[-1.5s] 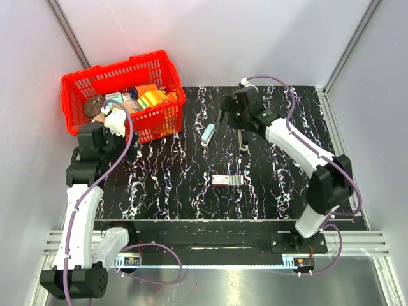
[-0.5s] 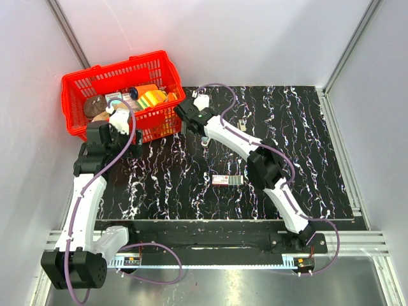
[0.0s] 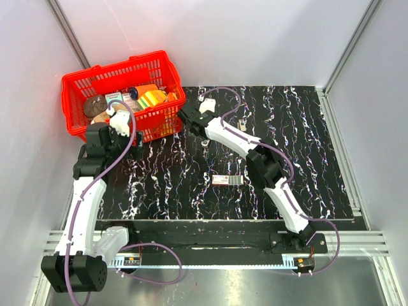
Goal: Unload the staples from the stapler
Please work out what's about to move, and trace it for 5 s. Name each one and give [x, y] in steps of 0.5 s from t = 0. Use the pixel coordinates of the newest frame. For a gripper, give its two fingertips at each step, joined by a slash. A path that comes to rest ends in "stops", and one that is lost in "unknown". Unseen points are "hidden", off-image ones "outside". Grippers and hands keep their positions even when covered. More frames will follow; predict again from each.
light blue stapler: [208, 135] [207, 139] [207, 143] [184, 156] [164, 158] [160, 153] [162, 155] [163, 157] [165, 164] [170, 174] [170, 171]
robot's left gripper: [120, 142]/[143, 147] [121, 144]/[143, 149] [121, 147]/[144, 152] [132, 156]/[152, 165] [140, 165]/[156, 178] [143, 165]/[157, 180] [149, 169]/[155, 176] [151, 172]/[153, 174] [146, 169]/[148, 170] [145, 154]/[145, 154] [154, 162]/[159, 169]
robot's right gripper: [199, 133]/[215, 135] [203, 134]/[215, 137] [206, 139]/[212, 141] [178, 163]/[184, 163] [166, 158]/[172, 160] [162, 162]/[168, 163] [160, 162]/[165, 163] [160, 163]/[166, 164] [162, 170]/[167, 170] [172, 189]/[177, 188] [170, 175]/[176, 174]

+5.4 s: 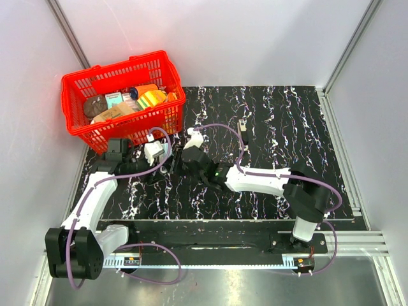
light blue stapler: [165, 157] [166, 157] [169, 162] [171, 167] [173, 172] [170, 172] [168, 160] [166, 168] [164, 173] [163, 171] [163, 170]
robot's left gripper: [161, 169]/[165, 177] [161, 170]/[162, 171] [159, 169]/[159, 170] [154, 166]/[155, 167] [153, 160]/[154, 161] [152, 162]/[152, 164] [160, 165]/[166, 177] [131, 141]/[148, 153] [124, 141]/[143, 151] [125, 143]/[144, 153] [148, 148]/[162, 163]
robot's right gripper: [164, 163]/[169, 163] [162, 166]/[167, 166] [165, 172]/[169, 172] [168, 179]/[173, 178] [172, 185]/[177, 182] [172, 188]/[177, 185] [167, 169]/[173, 167] [170, 177]/[175, 175] [165, 182]/[171, 179] [166, 187]/[180, 180] [199, 161]/[213, 158]

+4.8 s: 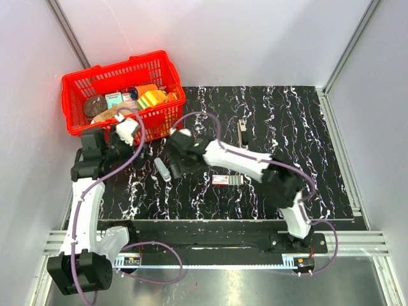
beige and black stapler: [243, 135] [243, 135] [243, 135] [243, 135] [243, 135] [242, 135] [233, 141] [220, 144] [209, 143] [207, 139] [207, 140]
robot's left gripper: [132, 143]/[150, 155] [153, 152]/[167, 168] [153, 152]/[167, 169] [152, 153]/[166, 169] [152, 155]/[166, 171] [149, 154]/[164, 169] [152, 150]/[168, 165] [182, 155]/[194, 168] [195, 154]/[206, 166] [200, 158]/[202, 161] [197, 159]/[198, 160]
robot's right gripper: [179, 175]/[195, 169] [214, 174]/[227, 171] [215, 171]/[227, 170] [218, 152]/[233, 152] [238, 123]/[255, 124] [241, 134]/[249, 134] [238, 136]/[242, 136] [218, 143]/[222, 144] [207, 149]/[211, 150] [207, 145]/[210, 146] [206, 150]/[210, 151]

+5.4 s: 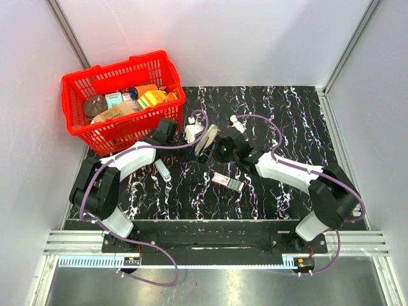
beige and black stapler: [207, 142] [207, 147] [209, 149] [214, 156] [218, 151] [229, 125] [231, 126] [233, 137] stops
robot's left gripper: [195, 157]/[196, 158] [188, 156]/[189, 157] [183, 144]/[184, 145] [183, 142]/[183, 143] [185, 142]/[185, 144] [200, 153]/[202, 159] [176, 140]/[182, 148] [161, 144]/[172, 155] [154, 145]/[167, 156] [139, 145]/[156, 156] [129, 144]/[149, 153]
robot's right gripper: [205, 152]/[209, 154] [205, 160]/[209, 160] [209, 161]/[213, 160] [219, 170]/[223, 169] [221, 171]/[226, 170] [231, 132]/[235, 133] [235, 130]/[240, 130] [235, 138]/[242, 138] [218, 131]/[238, 126] [197, 147]/[210, 133] [190, 166]/[197, 152]

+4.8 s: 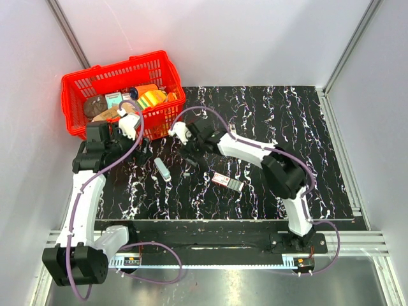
robot's left gripper: [132, 143]/[151, 153] [128, 147]/[147, 156] [124, 149]/[144, 158] [126, 156]/[144, 167] [128, 157]/[146, 168] [127, 156]/[146, 167] [127, 155]/[146, 166] [137, 152]/[154, 163] [145, 150]/[161, 162] stops
robot's right gripper: [189, 161]/[197, 147] [191, 166]/[196, 152] [190, 164]/[195, 153] [191, 160]/[193, 155] [189, 160]/[192, 152] [188, 159]/[190, 155] [193, 157]/[194, 156] [210, 157]/[212, 157] [226, 176]/[228, 176] [231, 182]/[232, 182] [232, 182]/[234, 183]

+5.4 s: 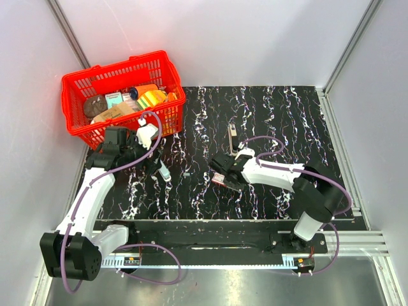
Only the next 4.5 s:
robot's left gripper: [145, 153]/[161, 165] [144, 152]/[160, 165] [144, 152]/[160, 165] [144, 152]/[160, 165] [143, 152]/[159, 165] [142, 152]/[159, 165] [142, 152]/[159, 165] [142, 152]/[159, 165] [142, 152]/[158, 165] [169, 160]/[178, 178]
robot's right gripper: [233, 183]/[234, 184] [233, 184]/[234, 184] [231, 182]/[234, 184] [229, 180]/[233, 182] [223, 164]/[226, 165] [229, 171]/[232, 172] [230, 174]/[233, 174] [230, 179]/[232, 180] [213, 167]/[225, 166] [217, 158]/[226, 156]

